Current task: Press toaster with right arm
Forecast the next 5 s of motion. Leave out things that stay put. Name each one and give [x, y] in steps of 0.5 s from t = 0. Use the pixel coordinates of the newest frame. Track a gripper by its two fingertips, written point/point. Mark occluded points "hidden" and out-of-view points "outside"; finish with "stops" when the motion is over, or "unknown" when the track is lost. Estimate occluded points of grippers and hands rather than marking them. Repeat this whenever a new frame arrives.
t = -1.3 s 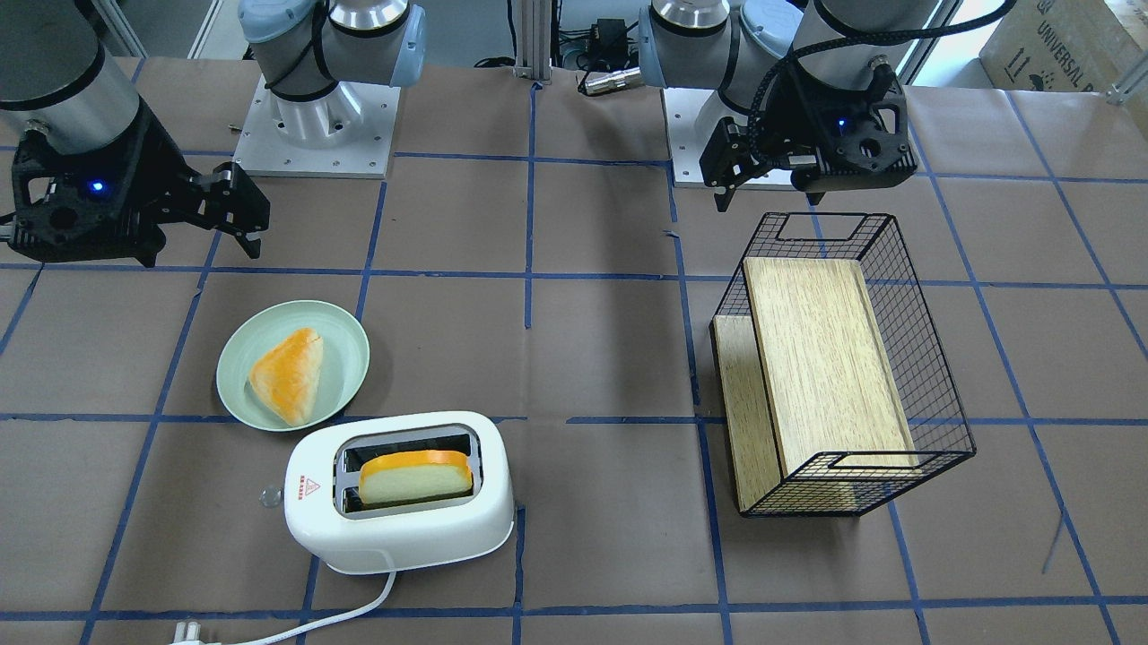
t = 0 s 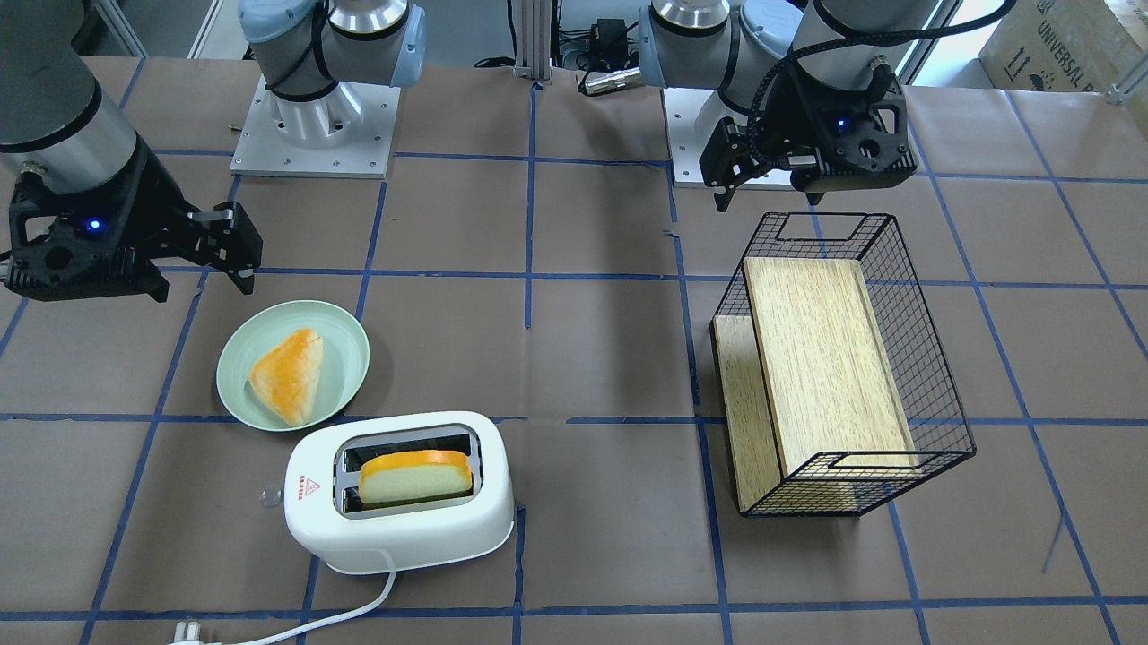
robot's right gripper: [252, 287]/[167, 294] [245, 333]/[227, 336] [209, 380]/[209, 380] [193, 430]/[193, 431] [176, 469]/[176, 469] [195, 472]/[195, 472] [252, 474]/[252, 474] [271, 477]/[271, 477] [276, 481]/[275, 481] [285, 486]/[284, 486] [293, 491]/[292, 491]

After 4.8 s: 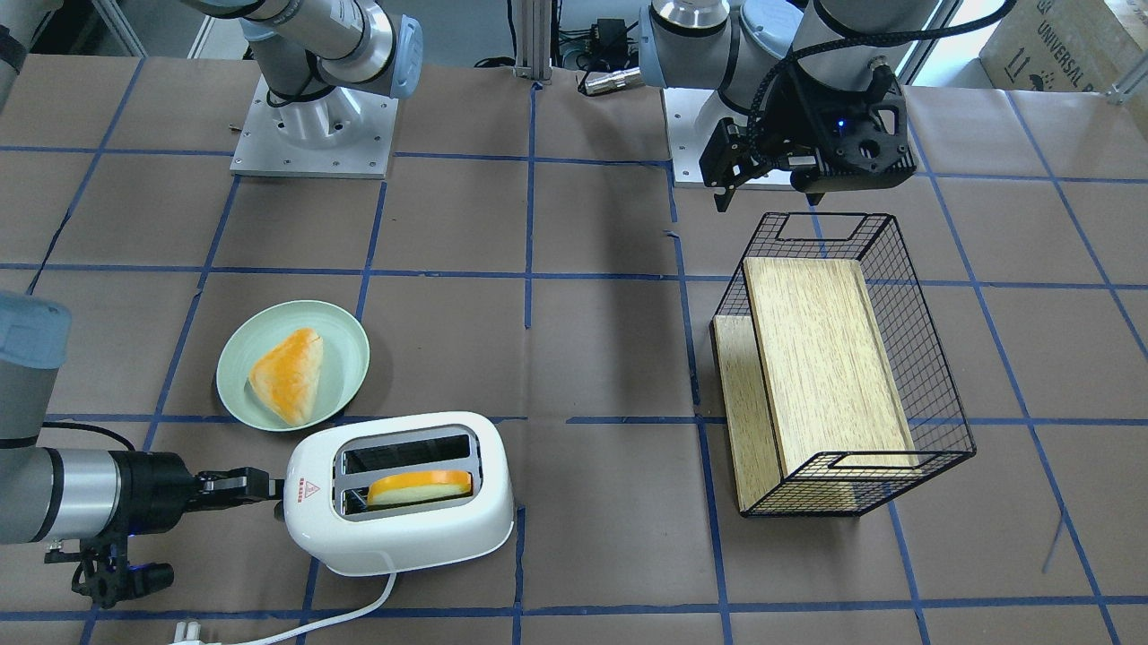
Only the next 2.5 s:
robot's right gripper: [290, 489]/[290, 489] [292, 493]/[292, 493] [222, 505]/[220, 506] [157, 441]/[98, 452] [207, 321]/[102, 336] [241, 228]/[141, 236]

